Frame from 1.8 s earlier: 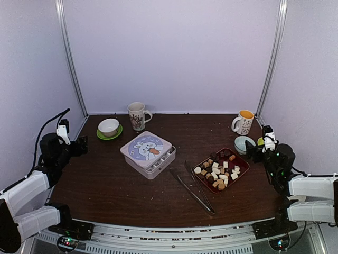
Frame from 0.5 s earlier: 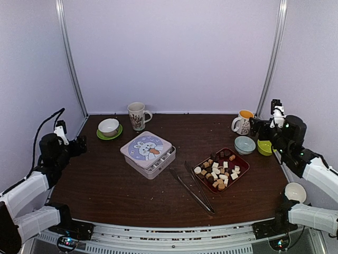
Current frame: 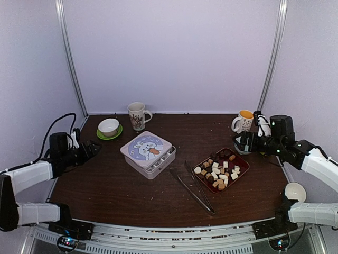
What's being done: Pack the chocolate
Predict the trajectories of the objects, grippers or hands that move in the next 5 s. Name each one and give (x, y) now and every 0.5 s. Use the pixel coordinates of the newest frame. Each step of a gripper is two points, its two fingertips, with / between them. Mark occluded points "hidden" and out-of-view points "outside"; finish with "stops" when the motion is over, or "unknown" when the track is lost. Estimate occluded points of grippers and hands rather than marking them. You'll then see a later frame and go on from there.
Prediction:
pink bunny tin lid: (146, 148) (146, 148) (146, 148) (147, 148) (147, 148) (148, 147) (150, 140) (127, 125) (90, 135) (87, 148) (94, 161)
robot's left gripper: (92, 153)/(102, 146) (110, 158)/(115, 149) (119, 152)/(122, 146) (124, 152)/(125, 147) (126, 149)/(127, 145) (127, 144)/(128, 142) (130, 132)/(130, 130) (111, 104)/(112, 103) (80, 119)/(82, 119) (89, 136)/(91, 137) (105, 151)/(108, 153)
robot's right gripper: (233, 138)/(250, 139) (222, 149)/(238, 147) (220, 149)/(236, 147) (220, 149)/(236, 148) (219, 150)/(235, 148) (219, 150)/(235, 148) (219, 150)/(235, 148) (220, 151)/(236, 148) stops

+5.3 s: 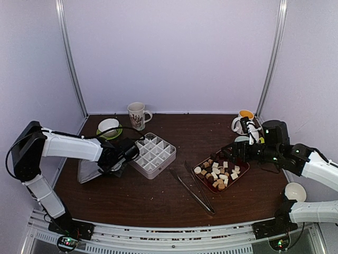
pink tin box with white dividers: (150, 156) (150, 156) (150, 156) (150, 156) (150, 156) (151, 156) (151, 157) (155, 159) (166, 162) (172, 163) (172, 164)
metal tongs: (193, 188) (193, 188) (193, 188) (193, 188) (193, 188) (193, 188) (193, 188) (194, 185) (206, 173) (209, 167) (195, 168)
robot's left gripper: (110, 165)/(113, 166) (112, 170)/(121, 174) (107, 157)/(122, 159) (118, 143)/(130, 143) (122, 140)/(138, 141) (131, 144)/(145, 143) (136, 146)/(148, 145) (136, 154)/(147, 154) (144, 162)/(156, 162) (152, 167)/(164, 167) (143, 158)/(157, 159)
robot's right gripper: (222, 150)/(238, 146) (222, 149)/(238, 146) (221, 150)/(238, 146) (220, 156)/(236, 152) (208, 181)/(224, 175) (193, 197)/(210, 187) (191, 204)/(204, 197) (197, 199)/(203, 196) (209, 182)/(215, 180) (213, 178)/(220, 175) (198, 176)/(205, 173)

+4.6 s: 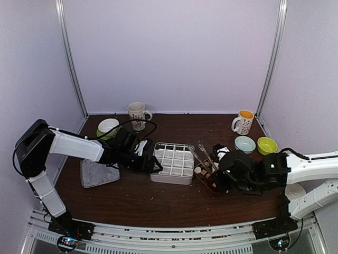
metal tongs: (210, 167) (193, 168) (181, 168) (179, 169) (178, 169) (181, 164) (192, 155) (215, 157) (229, 160) (232, 163) (232, 164)
robot's left gripper: (149, 169)/(162, 169) (141, 157)/(155, 157) (137, 157)/(152, 158) (137, 158)/(151, 159) (137, 159)/(151, 159) (130, 156)/(145, 156) (102, 142)/(122, 144) (101, 141)/(119, 145) (133, 159)/(146, 161) (146, 162)/(157, 163) (147, 161)/(155, 162)
robot's right gripper: (211, 177)/(218, 174) (194, 177)/(200, 173) (184, 183)/(192, 179) (179, 182)/(191, 177) (176, 181)/(188, 176) (181, 176)/(189, 173) (191, 163)/(198, 160) (215, 165)/(224, 161) (233, 169)/(241, 167) stops

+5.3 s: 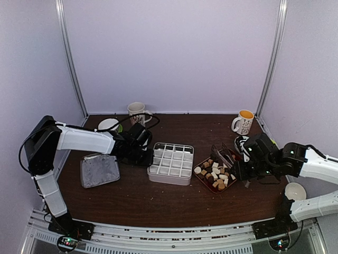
pink tin box with white dividers: (171, 164) (167, 168) (167, 172) stops
metal tongs: (232, 164) (230, 165) (228, 165) (226, 165) (226, 163) (217, 164) (206, 166) (207, 166) (199, 176) stops
dark chocolate piece: (213, 156) (213, 156) (213, 156) (213, 155) (210, 151) (198, 152) (183, 154) (184, 158) stops
robot's left gripper: (147, 161)/(152, 162) (145, 166)/(147, 166) (146, 172)/(148, 173) (143, 169)/(150, 169) (140, 163)/(148, 163) (137, 163)/(145, 162) (132, 162)/(143, 160) (128, 161)/(145, 159) (123, 161)/(143, 158) (125, 160)/(144, 159) (128, 159)/(146, 159)
robot's right gripper: (231, 170)/(239, 169) (230, 173)/(238, 170) (227, 171)/(235, 168) (225, 171)/(232, 170) (228, 169)/(232, 168) (219, 167)/(222, 165) (209, 171)/(213, 169) (208, 171)/(215, 167) (211, 164)/(218, 160) (213, 165)/(222, 162) (204, 179)/(218, 178)

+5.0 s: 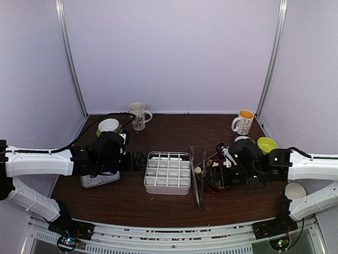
metal tongs: (199, 178) (199, 178) (199, 178) (198, 176) (196, 166) (193, 159) (185, 161) (177, 163) (175, 160) (172, 159) (171, 160)
robot's left gripper: (128, 159)/(146, 159) (128, 159)/(146, 160) (126, 156)/(145, 157) (125, 156)/(144, 158) (128, 157)/(147, 159) (148, 149)/(161, 149) (162, 150)/(173, 143) (166, 150)/(173, 143) (169, 145)/(172, 140) (166, 144)/(170, 139) (165, 145)/(169, 140)
robot's right gripper: (204, 179)/(218, 178) (195, 188)/(209, 187) (192, 193)/(204, 193) (193, 190)/(200, 190) (200, 175)/(205, 174) (196, 170)/(201, 169) (186, 172)/(191, 170) (181, 175)/(185, 172) (180, 176)/(185, 172) (177, 177)/(188, 169) (183, 172)/(201, 157)

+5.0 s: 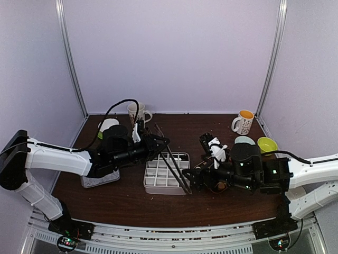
metal tongs: (171, 160) (171, 160) (171, 160) (169, 159) (168, 160) (167, 160) (167, 160) (168, 159) (171, 159) (187, 152) (205, 155)
robot's left gripper: (165, 145)/(169, 140) (165, 144)/(168, 140) (165, 144)/(168, 139) (164, 143)/(167, 138) (163, 144)/(166, 139) (163, 145)/(166, 140) (163, 145)/(166, 140) (163, 145)/(166, 139) (161, 148)/(167, 137) (153, 151)/(163, 138) (127, 146)/(140, 136)
robot's right gripper: (183, 172)/(201, 157) (197, 158)/(218, 148) (195, 164)/(214, 152) (181, 179)/(200, 163) (174, 183)/(193, 167) (166, 178)/(183, 166) (170, 175)/(181, 168) (173, 173)/(178, 169) (175, 170)/(179, 168) (191, 161)/(195, 159) (210, 161)/(214, 159)

